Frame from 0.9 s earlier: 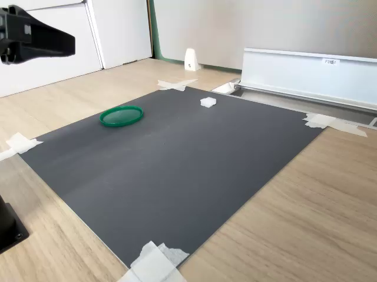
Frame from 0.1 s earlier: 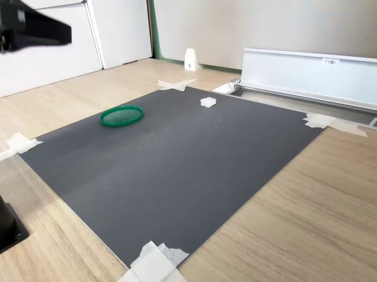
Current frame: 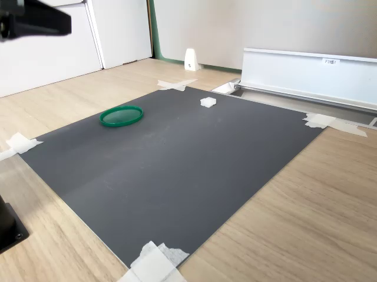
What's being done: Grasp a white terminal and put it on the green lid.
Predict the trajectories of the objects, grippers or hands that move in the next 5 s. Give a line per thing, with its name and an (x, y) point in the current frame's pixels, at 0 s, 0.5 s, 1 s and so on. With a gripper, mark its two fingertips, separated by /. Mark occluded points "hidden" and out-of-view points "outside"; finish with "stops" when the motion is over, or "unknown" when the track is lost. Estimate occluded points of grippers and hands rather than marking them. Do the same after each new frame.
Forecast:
black gripper: (71, 25)/(70, 23) (105, 10)/(108, 6) (147, 16)/(166, 11) (188, 23)/(223, 16) (190, 47)/(219, 38) (196, 62)/(223, 53) (194, 74)/(221, 69) (192, 86)/(218, 85) (192, 93)/(216, 96) (193, 98)/(215, 102) (196, 96)/(217, 102)

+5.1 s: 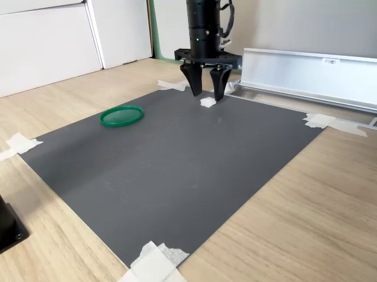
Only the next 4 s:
white terminal block: (209, 102) (209, 102) (207, 101) (198, 96) (161, 101) (125, 106) (121, 112) stops
black gripper: (196, 96)/(218, 101) (197, 99)/(219, 104) (200, 101)/(215, 104) (190, 97)/(206, 98) (153, 103)/(170, 101) (117, 108)/(134, 105) (109, 113)/(131, 109) (99, 63)/(123, 55) outside

